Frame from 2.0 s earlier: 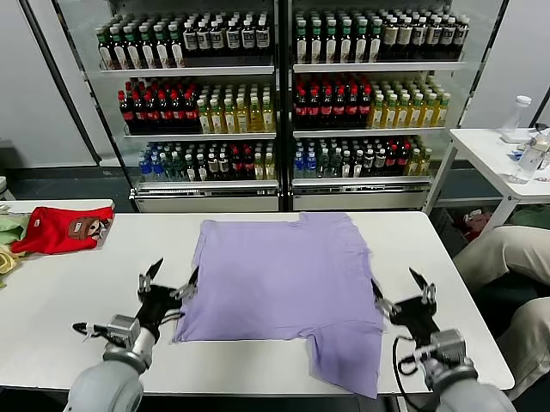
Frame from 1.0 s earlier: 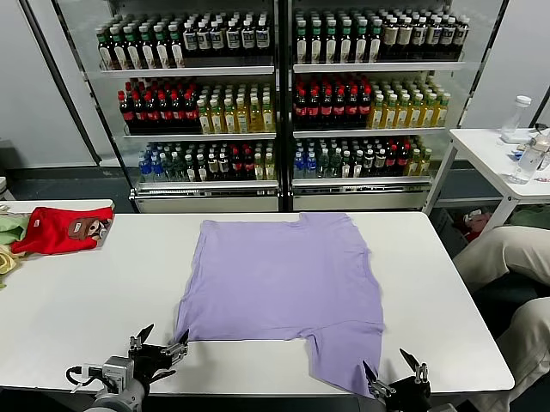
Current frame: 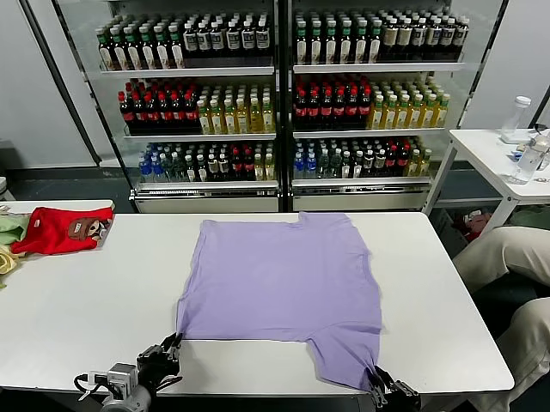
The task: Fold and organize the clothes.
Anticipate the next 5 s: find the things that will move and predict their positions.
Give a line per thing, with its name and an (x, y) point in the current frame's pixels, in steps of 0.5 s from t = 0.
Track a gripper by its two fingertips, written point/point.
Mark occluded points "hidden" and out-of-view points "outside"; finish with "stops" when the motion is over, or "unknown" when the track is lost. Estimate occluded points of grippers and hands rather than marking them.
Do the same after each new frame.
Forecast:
lavender T-shirt: (286, 285) (288, 293) (288, 296) (286, 290) (284, 284) (283, 281) (283, 281) (283, 281) (283, 287) (283, 297) (283, 307)
robot's left gripper: (175, 335)/(181, 336) (180, 336)/(182, 336) (167, 354)/(169, 355) (172, 322)/(174, 323) (181, 297)/(183, 297) (184, 293)/(187, 293) (161, 294)/(181, 295) (160, 313)/(192, 314) (177, 316)/(190, 316) (181, 320)/(183, 320) (163, 334)/(170, 334)
robot's right gripper: (381, 372)/(375, 374) (390, 363)/(388, 364) (402, 365)/(400, 366) (399, 315)/(396, 315) (383, 291)/(381, 291) (372, 282)/(366, 283) (391, 284)/(365, 289) (398, 313)/(368, 317) (384, 322)/(375, 324) (395, 338)/(392, 338) (406, 344)/(394, 346)

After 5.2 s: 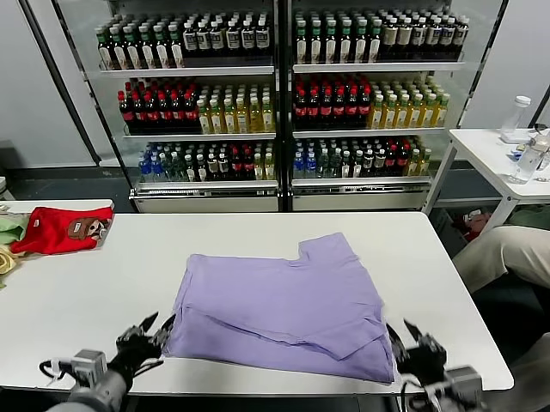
lavender T-shirt: (284, 311) (284, 311) (284, 311) (284, 311) (280, 311) (277, 312) (275, 319) (276, 326) stops
robot's left gripper: (156, 319)/(172, 321) (154, 273)/(185, 276) (165, 256)/(194, 259) (171, 254)/(198, 258) (185, 255)/(197, 257) (186, 253)/(188, 253) (180, 268)/(181, 268) (180, 286)/(182, 286) (180, 292)/(182, 293) (176, 295)/(178, 295) (161, 296)/(181, 300)
robot's right gripper: (407, 315)/(387, 319) (375, 243)/(344, 247) (360, 227)/(332, 229) (358, 233)/(332, 233) (346, 234)/(335, 233) (344, 229)/(342, 229) (365, 248)/(363, 248) (373, 268)/(370, 268) (374, 277)/(371, 278) (371, 295)/(369, 295) (390, 298)/(368, 301)

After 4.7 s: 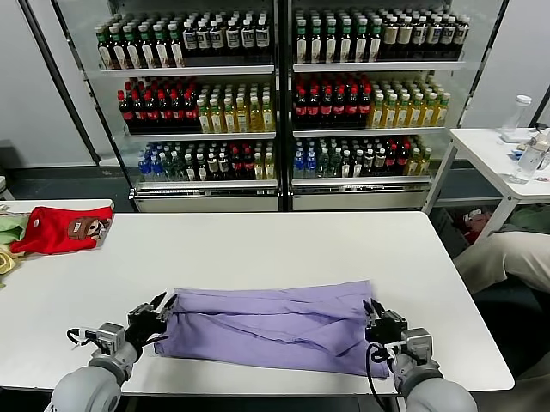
lavender T-shirt: (275, 328) (275, 328) (275, 328) (275, 328) (213, 320) (192, 317) (218, 319) (228, 321) (229, 321) (229, 321) (223, 321)
robot's left gripper: (166, 294)/(175, 296) (161, 301)/(190, 305) (164, 311)/(191, 310) (182, 314)/(189, 314) (136, 294)/(139, 294) (111, 275)/(114, 275) (219, 283)/(222, 283) (255, 271)/(267, 273) (185, 280)/(218, 283) (165, 309)/(197, 308) (179, 314)/(192, 312)
robot's right gripper: (374, 300)/(367, 301) (399, 297)/(368, 300) (403, 299)/(366, 303) (402, 301)/(365, 305) (407, 300)/(370, 303) (408, 299)/(370, 302) (408, 301)/(370, 305) (401, 300)/(364, 304) (398, 298)/(361, 303) stops

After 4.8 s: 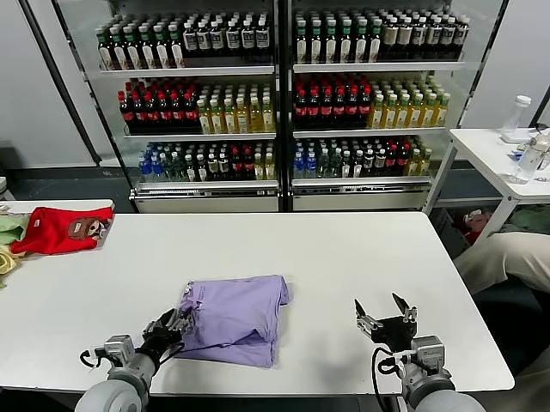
lavender T-shirt: (229, 321) (214, 321) (150, 313) (111, 299) (188, 305) (249, 313) (249, 313) (249, 313) (264, 308) (295, 302) (305, 302)
robot's left gripper: (171, 313)/(192, 311) (191, 313)/(194, 313) (126, 295)/(128, 295) (70, 261)/(73, 261) (224, 275)/(228, 276) (213, 243)/(239, 247) (145, 244)/(186, 249) (136, 249)/(177, 253) (132, 251)/(172, 255) (144, 251)/(184, 257) (152, 250)/(192, 259)
robot's right gripper: (396, 296)/(359, 301) (397, 297)/(360, 302) (397, 293)/(360, 299) (397, 294)/(360, 299) (400, 295)/(363, 300) (395, 289)/(359, 295) (336, 296)/(304, 302) (309, 313)/(285, 315) (302, 298)/(296, 298) (345, 275)/(342, 275) (386, 261)/(362, 265)

